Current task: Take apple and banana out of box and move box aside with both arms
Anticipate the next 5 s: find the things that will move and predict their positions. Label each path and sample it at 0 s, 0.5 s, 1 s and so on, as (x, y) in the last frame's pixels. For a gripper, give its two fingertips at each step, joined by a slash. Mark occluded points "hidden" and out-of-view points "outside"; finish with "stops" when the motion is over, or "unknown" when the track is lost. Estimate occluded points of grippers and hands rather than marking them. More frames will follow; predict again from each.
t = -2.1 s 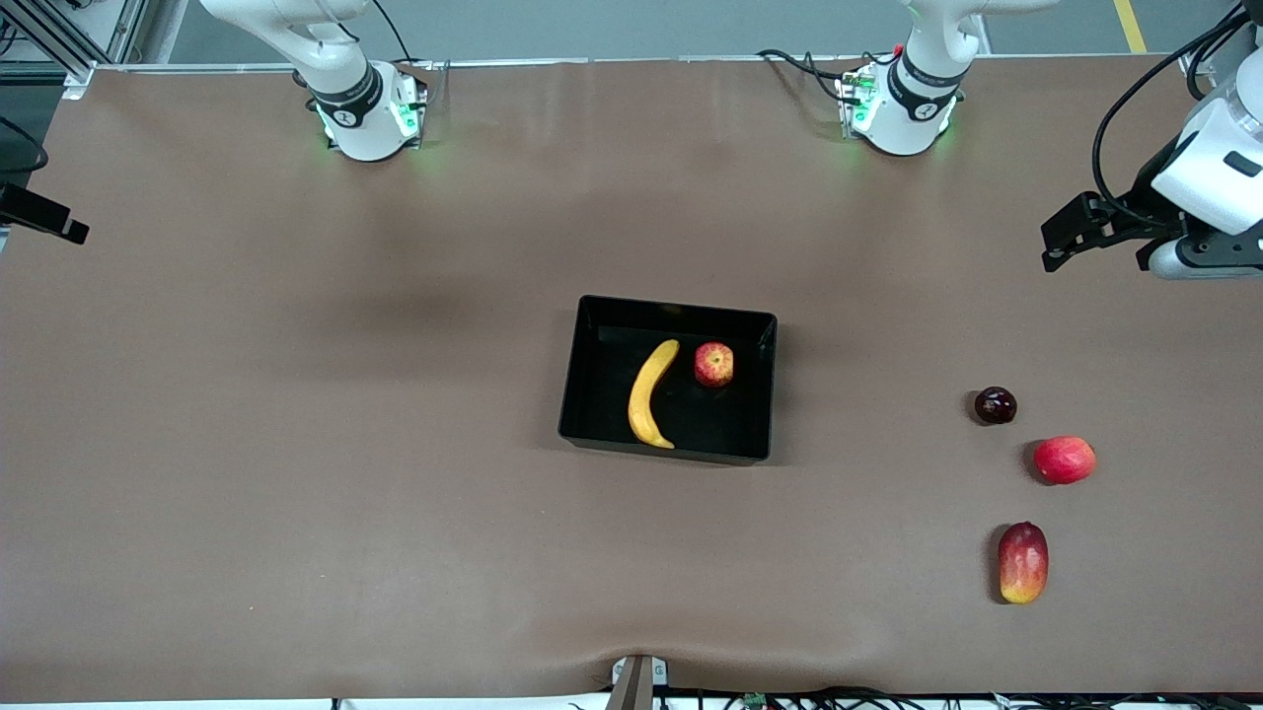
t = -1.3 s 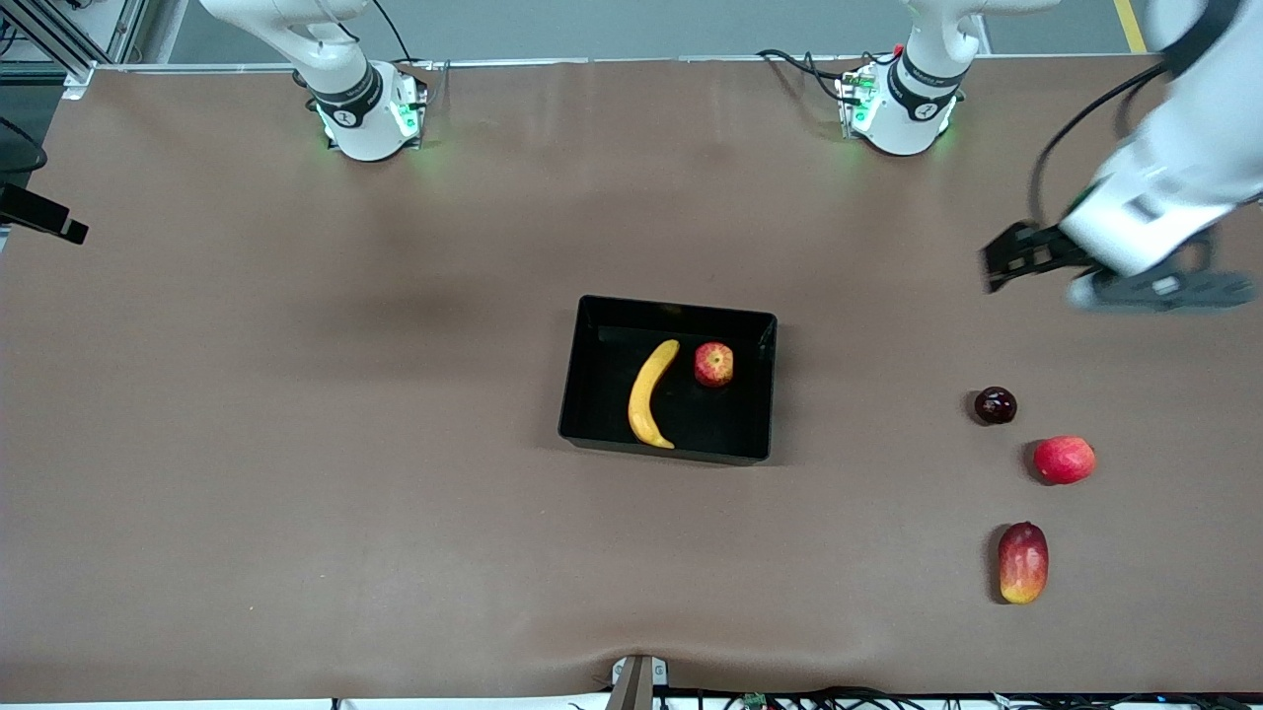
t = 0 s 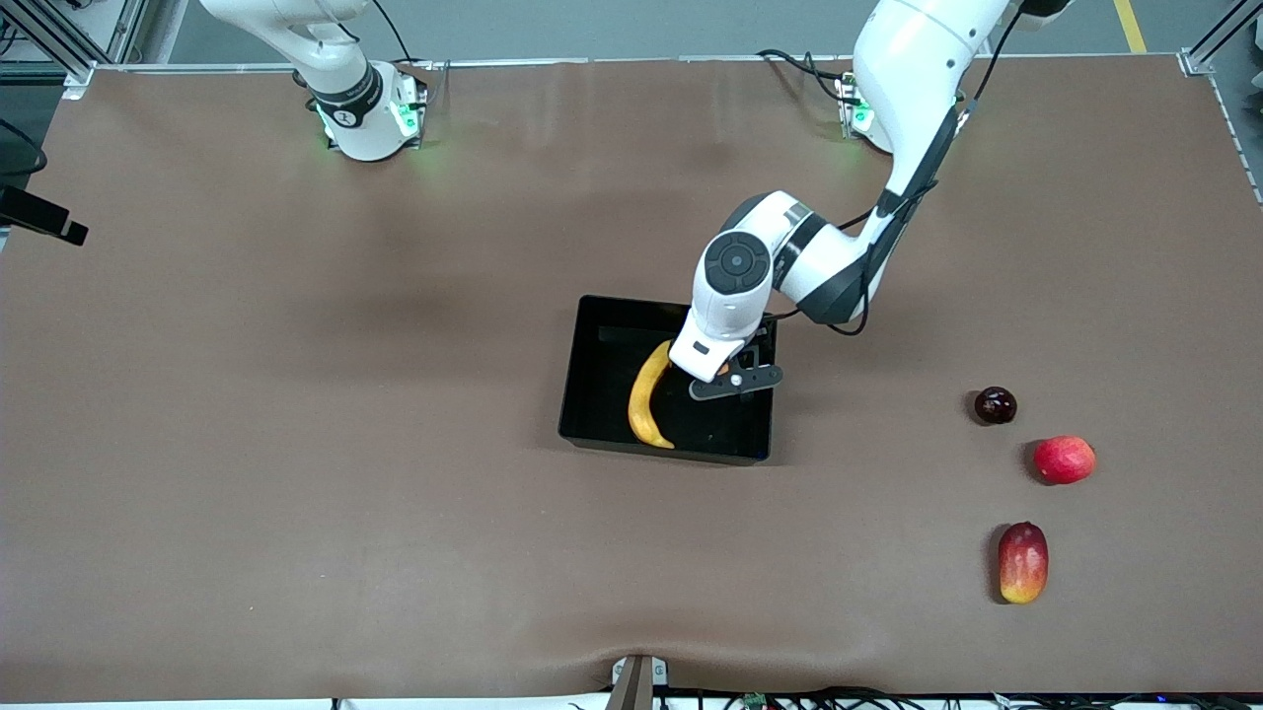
red-yellow apple: hidden (714, 363) (727, 376) (789, 397) (887, 421) (915, 432) (929, 438) stops
robot's left gripper: (688, 364)/(741, 354) (690, 364)/(733, 356) (687, 376)/(723, 369) (781, 405)/(823, 397) (870, 417)/(911, 410) (894, 430)/(933, 425) (908, 438)/(944, 433) (904, 444)/(960, 437) (814, 410)/(876, 412) (675, 384)/(733, 389) (628, 379)/(680, 389)

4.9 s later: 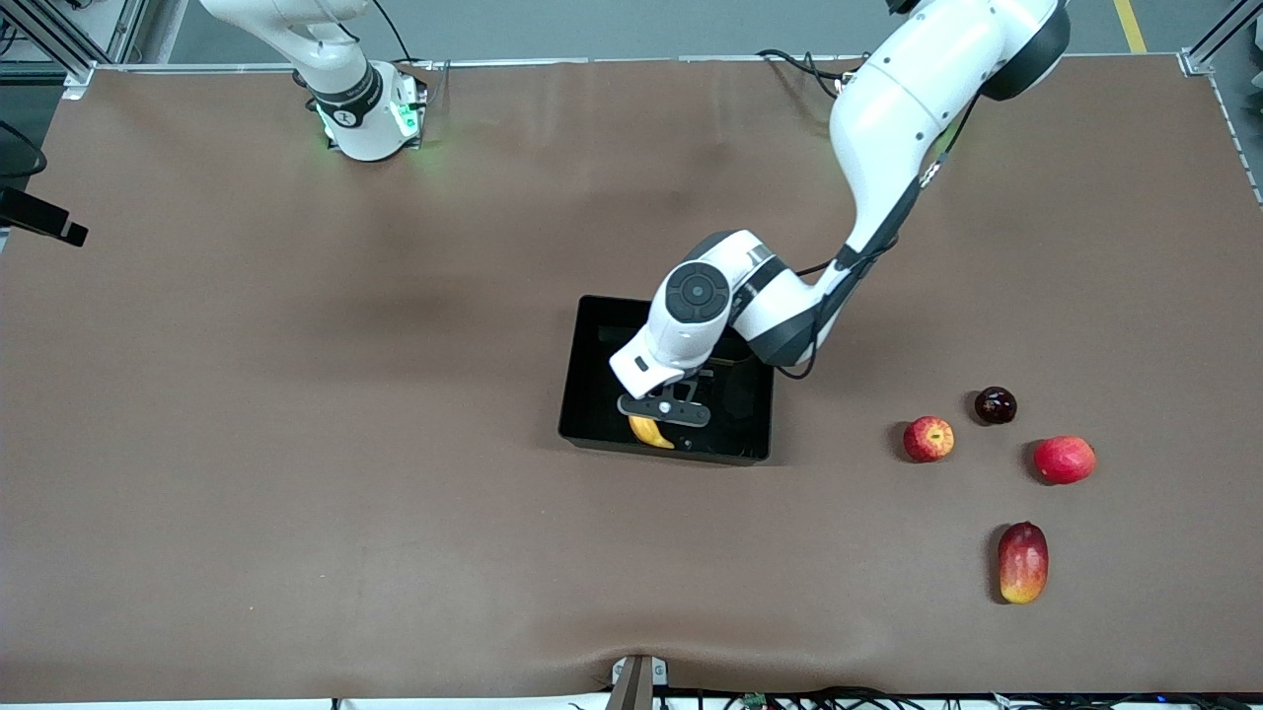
yellow banana: (649, 394) (649, 394) (655, 401) (677, 421) (750, 451) (852, 481) (945, 503) (967, 505) (963, 507) stops
black box: (669, 379) (669, 379) (668, 382) (668, 396) (671, 408) (671, 408) (671, 408) (668, 408) (609, 409) (550, 410) (432, 399)
robot's left gripper: (632, 381)/(685, 390) (625, 382)/(664, 390) (631, 389)/(650, 393) (649, 415)/(669, 418) (714, 440)/(736, 441) (829, 460)/(852, 467) (931, 473)/(952, 487) (958, 476)/(976, 491) (947, 481)/(964, 495) (940, 488)/(957, 502) (947, 490)/(990, 521)
robot's right gripper: (6, 221)/(81, 237) (6, 221)/(81, 237) (15, 227)/(90, 243) (73, 259)/(145, 272) (190, 268)/(253, 277) (374, 304)/(438, 317) (502, 353)/(559, 365) (542, 387)/(585, 394) (564, 391)/(568, 392) (505, 381)/(508, 382) (321, 385)/(325, 385)

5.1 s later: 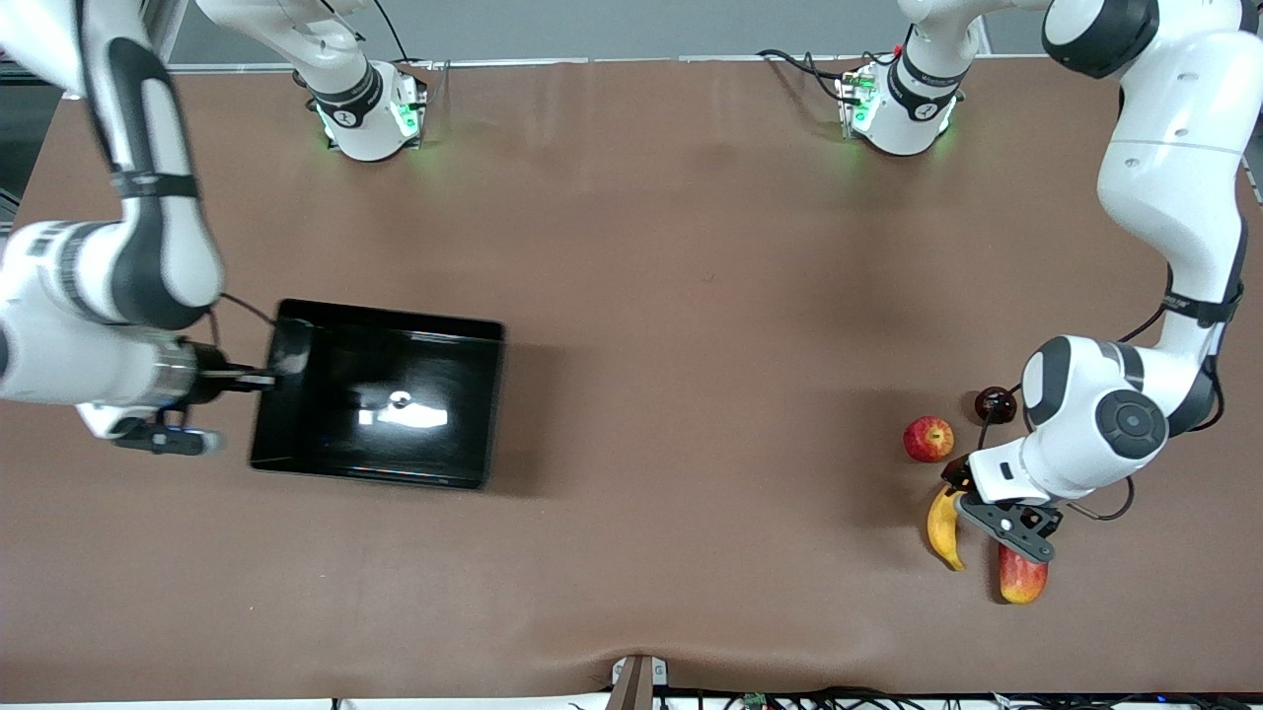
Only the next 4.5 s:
black box: (379, 392) (294, 385) (256, 386) stops
robot's left gripper: (951, 492)/(1003, 527) (965, 475)/(1026, 507) (974, 436)/(1043, 451) (1005, 391)/(1083, 397) (1076, 344)/(1165, 342) (1074, 280)/(1164, 277) (1078, 266)/(1168, 263) (1051, 262)/(1140, 264) (1034, 258)/(1122, 263) (1036, 257)/(1123, 263)
robot's right gripper: (276, 382)/(279, 382) (166, 378)/(169, 378) (158, 385)/(161, 385) (143, 389)/(175, 388) (75, 412)/(131, 400) (15, 401)/(88, 376) (19, 279)/(93, 271) (7, 196)/(83, 188) (12, 196)/(98, 191) outside/(47, 192)

